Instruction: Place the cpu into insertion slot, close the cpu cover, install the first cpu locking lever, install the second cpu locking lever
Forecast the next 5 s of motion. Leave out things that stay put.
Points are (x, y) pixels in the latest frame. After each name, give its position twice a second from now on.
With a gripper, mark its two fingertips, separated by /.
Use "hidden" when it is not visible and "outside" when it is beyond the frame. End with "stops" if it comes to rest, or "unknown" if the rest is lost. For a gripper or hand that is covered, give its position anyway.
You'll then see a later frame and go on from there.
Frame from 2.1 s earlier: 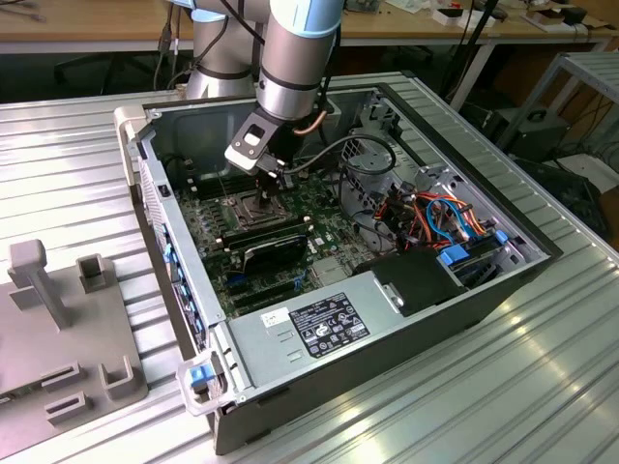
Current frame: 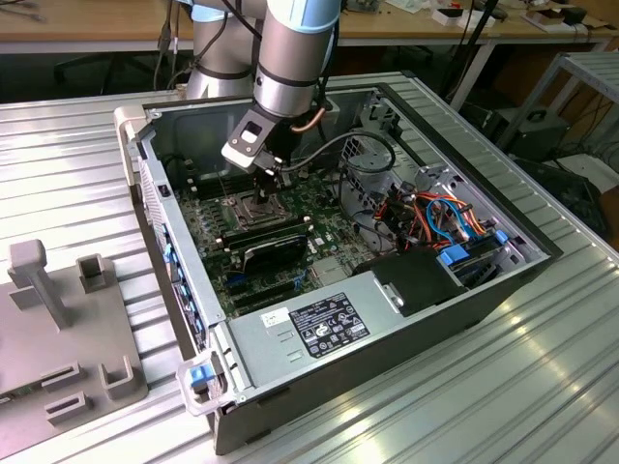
gripper: (262, 199)/(261, 199) (263, 193)/(262, 193) (263, 193)/(262, 193) (262, 193)/(262, 193) (260, 194)/(260, 194) (257, 195)/(257, 195) (249, 197)/(248, 197) (241, 199)/(241, 199) stops

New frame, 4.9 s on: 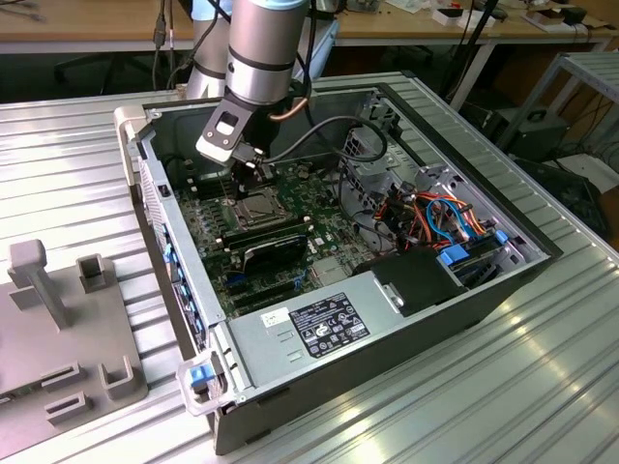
gripper: (241, 196)/(241, 196) (238, 197)/(238, 196) (238, 197)/(238, 197) (239, 192)/(239, 192) (239, 187)/(239, 187) (239, 183)/(239, 183) (239, 178)/(239, 178) stops

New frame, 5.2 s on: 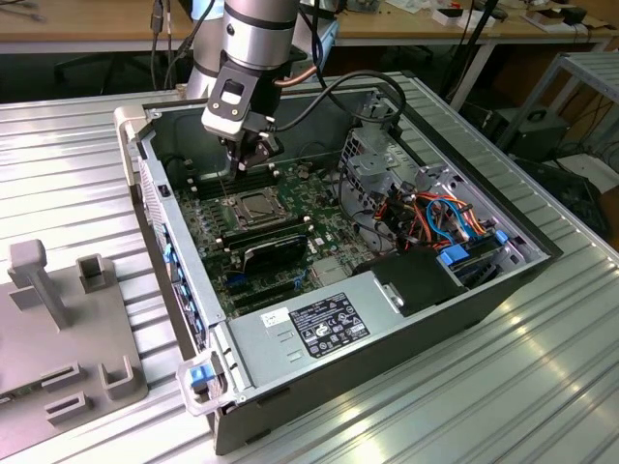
gripper: (240, 177)/(239, 177) (240, 177)/(239, 177) (240, 177)/(239, 177) (240, 177)/(239, 177) (240, 177)/(239, 177) (240, 177)/(240, 177) (241, 178)/(240, 178) (241, 178)/(240, 178) (237, 179)/(236, 179) (230, 181)/(230, 180) (221, 182)/(221, 182)

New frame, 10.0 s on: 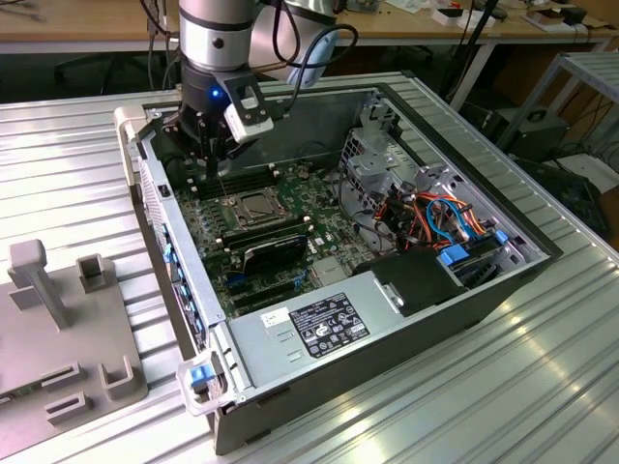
metal cpu locking lever: (222, 187) (223, 186) (224, 186) (224, 186) (231, 185) (239, 184) stops
gripper: (213, 176)/(213, 176) (212, 175)/(212, 175) (212, 174)/(211, 174) (215, 173)/(215, 173) (226, 172)/(226, 172) (228, 172)/(228, 172) (228, 172)/(228, 172) (229, 172)/(228, 172) (229, 172)/(228, 172) (229, 172)/(229, 172) (234, 174)/(234, 174)

